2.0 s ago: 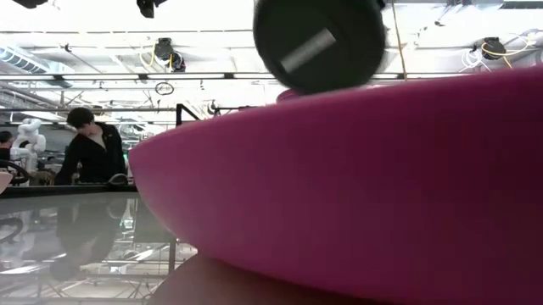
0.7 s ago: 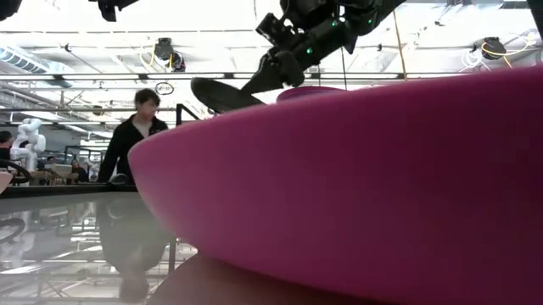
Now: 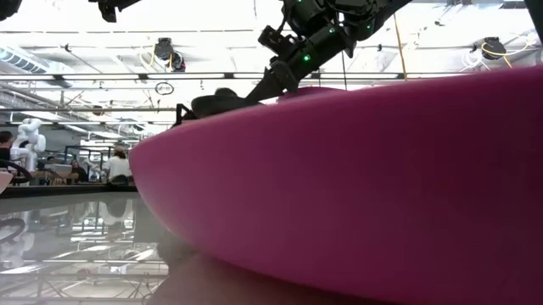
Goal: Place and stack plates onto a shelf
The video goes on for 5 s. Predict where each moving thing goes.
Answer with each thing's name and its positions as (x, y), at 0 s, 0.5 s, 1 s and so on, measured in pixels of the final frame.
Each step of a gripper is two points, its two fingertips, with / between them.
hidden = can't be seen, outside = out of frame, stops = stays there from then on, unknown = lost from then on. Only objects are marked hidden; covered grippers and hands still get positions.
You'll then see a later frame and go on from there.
magenta plate: (373, 185) (373, 185) (373, 185) (373, 185) (373, 185) (373, 185) (310, 137) (259, 91) (245, 66) (233, 50) (233, 70)
robot's left gripper: outside outside (192, 10)/(192, 2) (259, 48)/(259, 35) (266, 143)/(262, 123) (259, 181)/(257, 167) (253, 195)/(251, 187) (264, 145)/(264, 145) (223, 22)/(223, 22) (204, 60)/(204, 60) (207, 88)/(208, 88)
robot's right gripper: (249, 99)/(249, 98) (250, 66)/(251, 66) (325, 4)/(318, 11) outside outside outside outside outside outside outside outside

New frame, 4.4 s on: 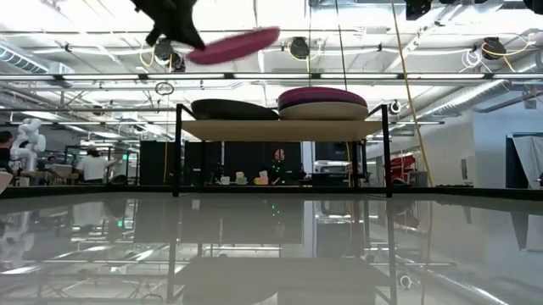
magenta plate: (233, 46) (233, 66) (233, 87) (234, 103) stops
robot's left gripper: (205, 48)/(205, 48) (208, 85)/(208, 84) (206, 89)/(207, 89) (205, 90)/(209, 88) (198, 54)/(205, 50) (191, 11)/outside (202, 17)/(201, 2) (207, 23)/(207, 8) (207, 23)/(207, 9) (207, 23)/(207, 8) outside
robot's right gripper: outside outside outside outside outside (407, 18)/(394, 28) outside outside outside outside (325, 24)/(325, 24)

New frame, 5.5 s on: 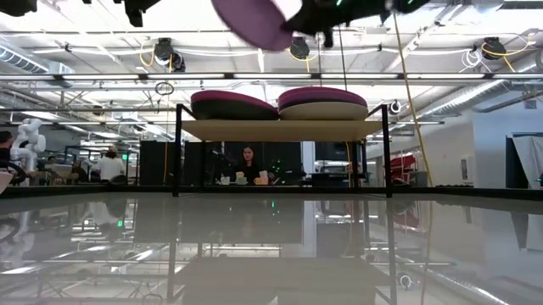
purple plate: (252, 15) (232, 73) (232, 97) stops
pale pink plate: (3, 181) (3, 181) (3, 181) (3, 181) (3, 181) (3, 181) (3, 181) (2, 181) (22, 171) (75, 93) (222, 32)
robot's left gripper: outside outside outside outside (185, 52)/(182, 41) (70, 125)/(33, 106) (26, 176)/outside outside (5, 188)/(3, 188) (132, 115)/(131, 115) (221, 36)/(221, 35)
robot's right gripper: (284, 25)/(284, 25) (264, 79)/(264, 79) (262, 82)/(264, 84) (277, 7)/(278, 18) outside (371, 15)/(360, 27) (371, 18)/(360, 30) stops

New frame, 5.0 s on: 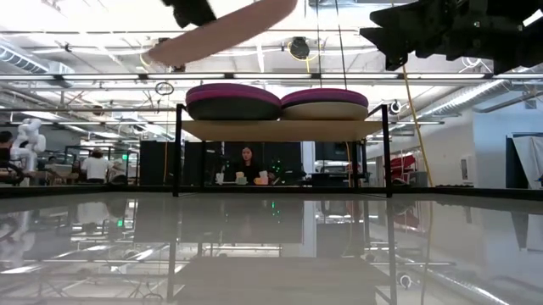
pale pink plate: (222, 32) (244, 51) (240, 76) (231, 89) stops
robot's left gripper: (221, 36)/(221, 35) (221, 59)/(222, 59) (219, 86)/(219, 86) (207, 94)/(207, 93) (207, 94)/(210, 91) (209, 67)/(212, 63) (193, 21)/(194, 17) (173, 34)/(172, 29) (155, 59)/(152, 54) (150, 77)/(148, 73) (146, 103)/(146, 103)
robot's right gripper: (369, 19)/(359, 32) (369, 19)/(359, 32) (369, 19)/(359, 32) (369, 20)/(359, 32) (369, 20)/(359, 32) (369, 23)/(359, 35) (394, 17)/(382, 30) (404, 29)/(394, 40) (421, 31)/(413, 39) (424, 54)/(423, 55) (419, 78)/(419, 78)

